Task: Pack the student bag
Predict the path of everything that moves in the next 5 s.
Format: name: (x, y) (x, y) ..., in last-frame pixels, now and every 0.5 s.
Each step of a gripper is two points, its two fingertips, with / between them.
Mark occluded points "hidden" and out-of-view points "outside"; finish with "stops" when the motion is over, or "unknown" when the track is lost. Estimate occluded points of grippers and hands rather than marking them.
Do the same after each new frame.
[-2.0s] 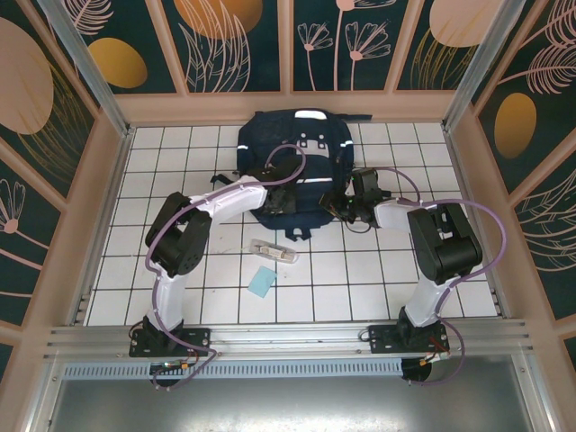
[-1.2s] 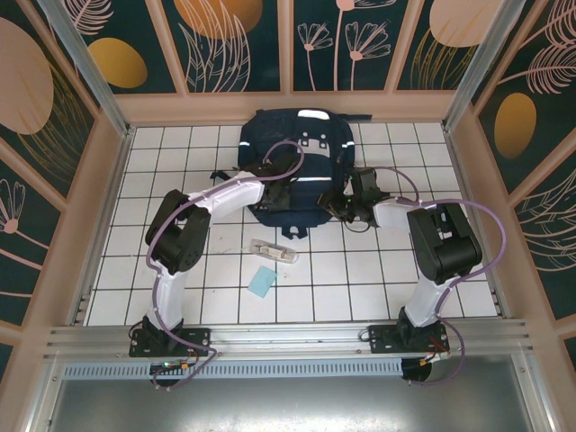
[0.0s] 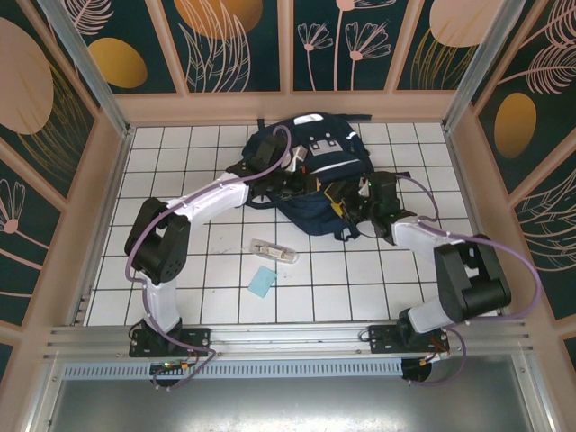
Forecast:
robot's left gripper: (316, 190)/(317, 190) (298, 193)/(298, 193) (295, 195)/(296, 194) (262, 197)/(262, 197) (282, 181)/(289, 180) (285, 196)/(293, 196) (287, 193)/(295, 193) (286, 203)/(293, 203) (286, 202)/(292, 202) (286, 203)/(293, 202) (283, 195)/(296, 196)
robot's right gripper: (339, 190)/(346, 203) (342, 193)/(343, 194) (345, 195)/(345, 196) (355, 199)/(355, 200) (355, 195)/(364, 203) (357, 186)/(368, 195) (354, 184)/(363, 195) (346, 171)/(353, 183) (344, 181)/(350, 192) (344, 186)/(352, 197) (339, 177)/(340, 177)

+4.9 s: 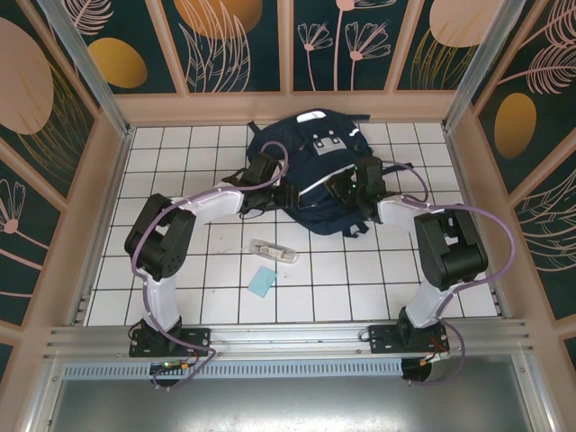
robot's left gripper: (283, 200)/(294, 200) (288, 193)/(302, 197) (295, 200)/(308, 204) (300, 200)/(310, 203) (304, 204)/(304, 204) (292, 200)/(292, 200) (263, 190)/(263, 190) (251, 182)/(264, 181) (212, 179)/(242, 172) (187, 202)/(215, 189) (195, 201)/(221, 187)
robot's right gripper: (341, 185)/(342, 185) (338, 170)/(339, 171) (338, 169)/(338, 171) (337, 168)/(338, 169) (339, 172)/(340, 173) (341, 173)/(341, 174) (349, 172)/(349, 174) (335, 176)/(351, 191) (283, 214)/(305, 209) (278, 248)/(295, 232) (288, 255)/(298, 243)

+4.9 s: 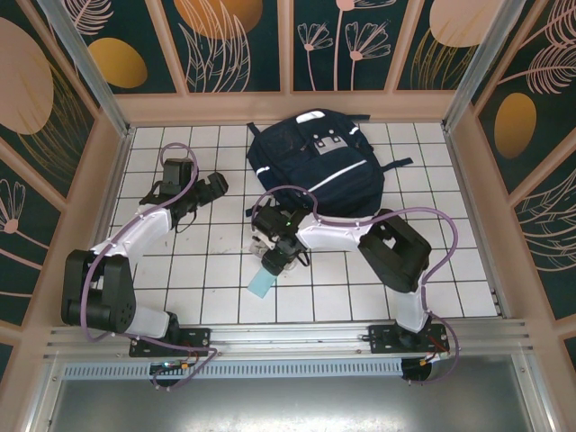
navy blue backpack: (316, 170) (316, 170) (316, 170) (316, 170) (316, 170) (316, 170) (314, 170) (295, 165) stops
clear plastic case: (273, 257) (272, 251) (309, 182) (396, 189) (391, 203) (390, 203) (356, 192) (331, 178) (332, 172) (338, 165) (328, 163)
robot's left gripper: (193, 200)/(219, 187) (200, 196)/(225, 183) (230, 176)/(252, 168) (307, 171)/(330, 181) (321, 182)/(340, 199) (329, 186)/(330, 186) (322, 169)/(323, 170) (313, 169)/(313, 169) (311, 167)/(312, 167) (313, 164)/(314, 165) (309, 161)/(309, 161)
robot's right gripper: (286, 258)/(299, 242) (289, 251)/(297, 241) (321, 193)/(333, 190) (403, 201)/(415, 205) (399, 214)/(411, 219) (396, 213)/(407, 218) (363, 200)/(372, 206) (338, 180)/(344, 188) (335, 174)/(342, 182) (345, 170)/(353, 178) (330, 162)/(334, 172)

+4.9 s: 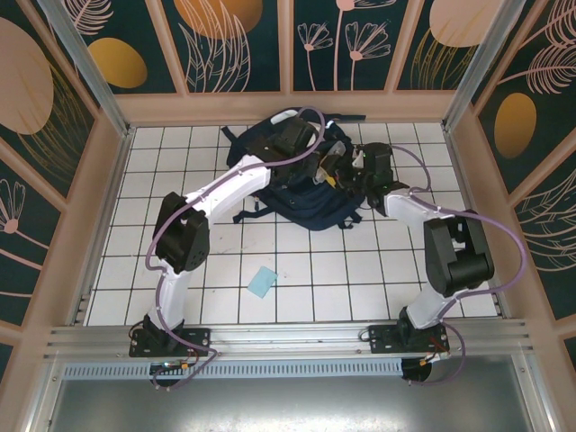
clear plastic case: (329, 163) (323, 165) (317, 167) (311, 169) hidden hidden hidden hidden hidden hidden hidden
light blue sticky note pad: (262, 282) (262, 282) (262, 282) (262, 282) (262, 282) (262, 282) hidden (250, 276) hidden hidden (358, 191)
robot's left gripper: (311, 162)/(312, 163) (301, 157)/(302, 158) (301, 154)/(302, 154) (302, 157)/(312, 159) (258, 163)/(291, 164) (212, 200)/(242, 194) (210, 197)/(239, 189) (202, 193)/(229, 182) (205, 190)/(232, 178) (224, 168)/(248, 159) (255, 166)/(278, 165)
robot's right gripper: (333, 164)/(338, 173) (320, 160)/(324, 172) (322, 158)/(331, 177) (333, 171)/(347, 182) (295, 236)/(320, 234) (267, 279)/(294, 268) (252, 282)/(281, 271) (253, 270)/(273, 261) (265, 260)/(279, 255) (313, 197)/(329, 198) (366, 186)/(380, 191)

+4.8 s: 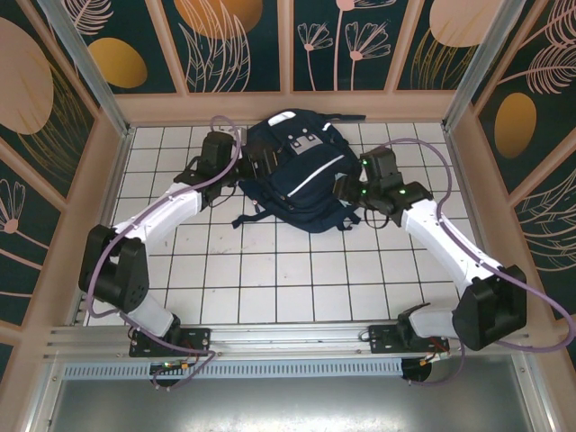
light blue sticky note pad: (345, 190) (374, 192) (377, 193) (369, 189) (348, 184) (325, 183) (319, 182) (318, 182) (314, 183) hidden hidden
robot's left gripper: (246, 166)/(270, 161) (282, 178)/(305, 186) (300, 185)/(318, 197) (312, 184)/(312, 184) (309, 172)/(310, 172) (309, 173)/(309, 173) (301, 168)/(302, 168) (301, 168)/(302, 168) (304, 174)/(305, 174) (297, 162)/(316, 163) (242, 148)/(273, 145)
robot's right gripper: (354, 188)/(369, 192) (381, 191)/(395, 197) (385, 194)/(398, 201) (383, 190)/(396, 198) (354, 186)/(365, 194) (332, 177)/(344, 184) (324, 173)/(348, 185) (346, 184)/(349, 186) (324, 181)/(325, 182) (334, 179)/(342, 183) (299, 204)/(314, 212)

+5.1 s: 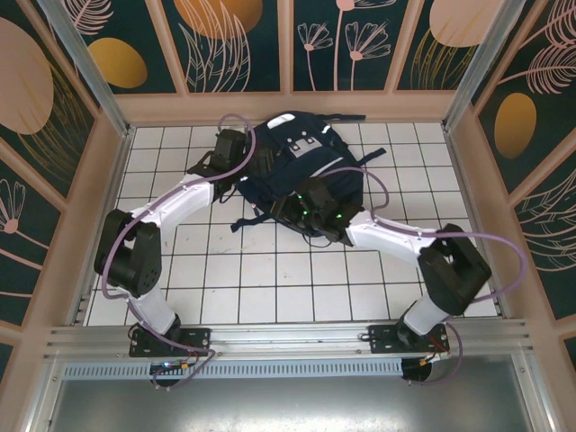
robot's left gripper: (234, 161)/(264, 158) (243, 182)/(260, 178) (258, 210)/(267, 205) (278, 220)/(285, 215) (280, 217)/(285, 214) (280, 218)/(284, 215) (280, 218)/(284, 215) (280, 218)/(284, 216) (280, 218)/(284, 215) (274, 217)/(278, 214) (243, 200)/(248, 197)
robot's right gripper: (291, 204)/(306, 212) (314, 194)/(327, 204) (344, 187)/(357, 196) (337, 187)/(359, 195) (313, 206)/(337, 211) (318, 206)/(340, 209) (344, 199)/(360, 203) (342, 199)/(361, 203) (350, 210)/(358, 213) (355, 205)/(355, 205) (372, 197)/(372, 197)

